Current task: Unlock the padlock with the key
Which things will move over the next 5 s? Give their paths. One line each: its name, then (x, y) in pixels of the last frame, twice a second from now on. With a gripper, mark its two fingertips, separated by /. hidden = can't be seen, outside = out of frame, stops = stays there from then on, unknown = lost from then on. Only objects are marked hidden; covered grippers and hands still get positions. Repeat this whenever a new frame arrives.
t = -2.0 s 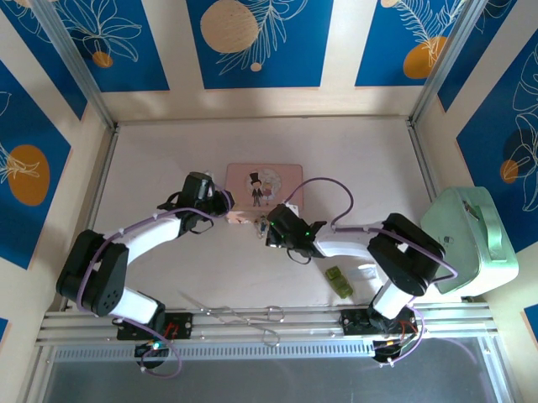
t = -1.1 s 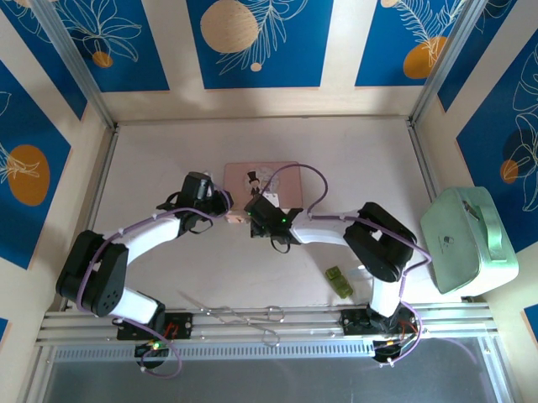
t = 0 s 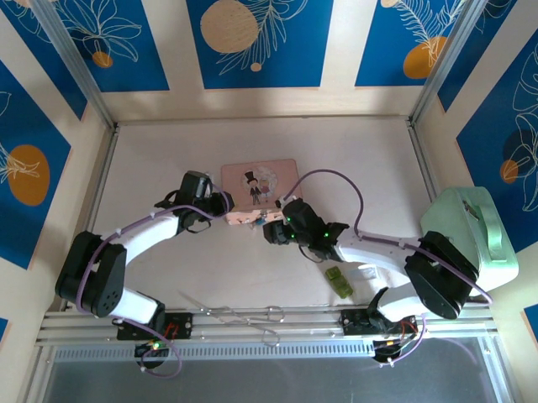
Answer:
small blue padlock: (260, 221) (260, 221) (260, 220) hidden hidden hidden hidden (261, 220) (264, 219) (270, 218) (273, 218)
small silver key: (253, 226) (253, 226) (253, 225) hidden hidden hidden hidden (256, 226) (259, 225) (265, 224) (271, 225)
robot's left gripper: (222, 208)/(231, 204) (219, 210)/(231, 205) (219, 210)/(230, 205) (219, 213)/(230, 208) (219, 214)/(230, 209) (219, 214)/(229, 209) (219, 214)/(229, 209) (218, 214)/(229, 209) (218, 216)/(228, 211) (218, 218)/(228, 214) (222, 213)/(234, 207)
robot's right gripper: (269, 227)/(282, 223) (260, 229)/(273, 228) (262, 227)/(275, 229) (256, 221)/(269, 222) (256, 219)/(268, 220) (259, 220)/(267, 221) (259, 220)/(265, 220) (263, 222)/(267, 223) (268, 220)/(271, 221) (273, 222)/(274, 222) (275, 224)/(279, 225)

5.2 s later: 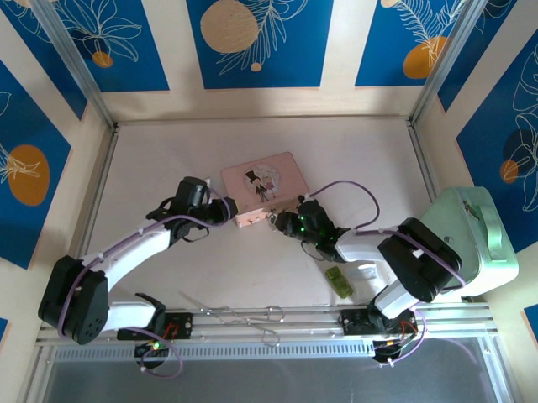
pink tin box: (265, 189) (265, 189) (264, 188) (262, 187) (262, 187) (262, 187) (260, 187) (254, 191) stops
small blue padlock: (274, 218) (274, 218) (270, 217) hidden (268, 216) (268, 216) (265, 216) (255, 221) (250, 223) hidden hidden
small silver key: (273, 226) (273, 226) hidden hidden (266, 222) (266, 222) (262, 223) (250, 227) (244, 229) hidden hidden
robot's left gripper: (224, 214)/(236, 209) (225, 215)/(236, 210) (226, 217)/(237, 212) (225, 216)/(237, 211) (225, 217)/(245, 209) (220, 214)/(239, 205) (218, 211)/(235, 203) (214, 212)/(231, 204) stops
robot's right gripper: (279, 219)/(286, 221) (283, 221)/(285, 222) (269, 218)/(269, 218) (263, 216)/(273, 215) (290, 204)/(305, 204) (303, 166)/(317, 170) (294, 182)/(305, 184) (285, 198)/(295, 199) (260, 215)/(275, 211) (250, 233)/(263, 229) (248, 227)/(261, 223)

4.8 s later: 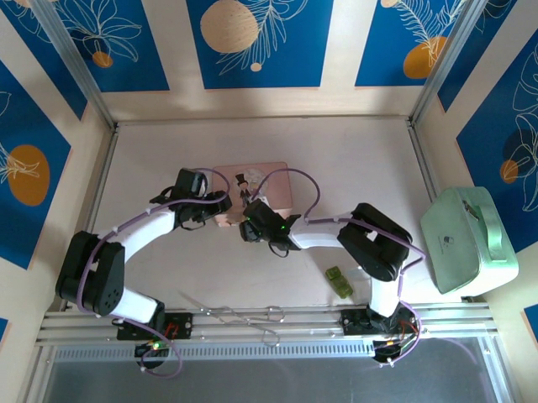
pink tin box: (251, 194) (250, 193) (250, 191) (255, 190) (260, 189) (261, 187) (262, 185) (261, 184) (257, 186) stops
robot's left gripper: (213, 210)/(227, 204) (213, 210)/(227, 204) (212, 210)/(226, 204) (212, 210)/(226, 204) (212, 212)/(228, 204) (226, 211)/(242, 204) (227, 211)/(240, 205) (226, 211)/(238, 205) (216, 212)/(228, 207) (217, 206)/(231, 202) (233, 221)/(246, 216)
robot's right gripper: (248, 227)/(261, 223) (249, 224)/(259, 222) (249, 222)/(256, 222) (262, 222)/(267, 223) (265, 218)/(269, 220) (266, 215)/(269, 217) (270, 208)/(273, 211) (279, 204)/(282, 207) (271, 220)/(275, 221) (270, 232)/(274, 231) (282, 236)/(286, 236)

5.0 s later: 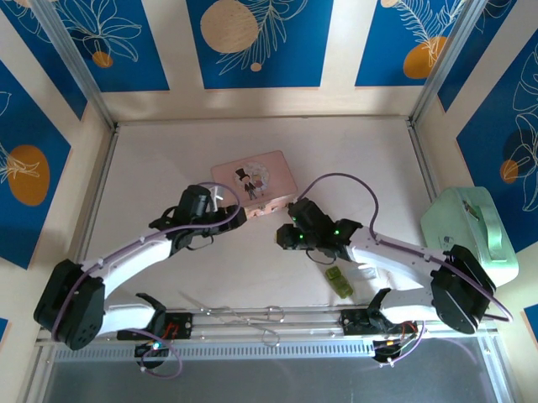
robot's left gripper: (233, 221)/(245, 216) (233, 222)/(245, 217) (226, 220)/(238, 214) (221, 219)/(234, 213) (220, 218)/(233, 212) (220, 218)/(233, 212) (220, 218)/(233, 212) (220, 218)/(233, 211) (218, 214)/(232, 207) (185, 181)/(214, 178) (148, 193)/(179, 191)
robot's right gripper: (282, 236)/(286, 236) (277, 237)/(282, 238) (276, 242)/(280, 243) (276, 250)/(280, 250) (272, 256)/(275, 256) (269, 256)/(273, 256) (264, 251)/(275, 251) (260, 242)/(276, 241) (274, 225)/(290, 224) (298, 216)/(320, 216) (347, 200)/(379, 207)

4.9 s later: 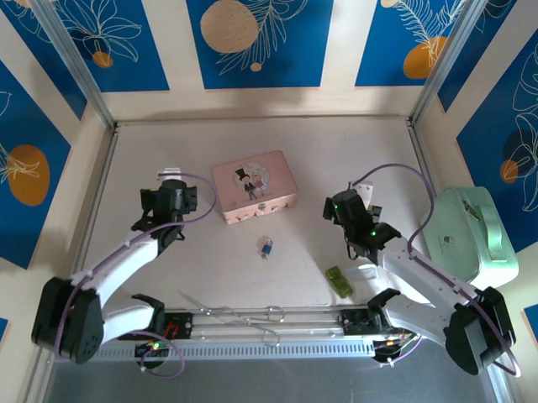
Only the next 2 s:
robot's left gripper: (151, 190)/(184, 188) (142, 198)/(172, 193) (153, 190)/(183, 189) (156, 188)/(186, 188) (160, 187)/(189, 189)
robot's right gripper: (336, 202)/(368, 207) (356, 194)/(386, 199) (345, 191)/(372, 191) (341, 190)/(368, 189) (341, 189)/(368, 189)

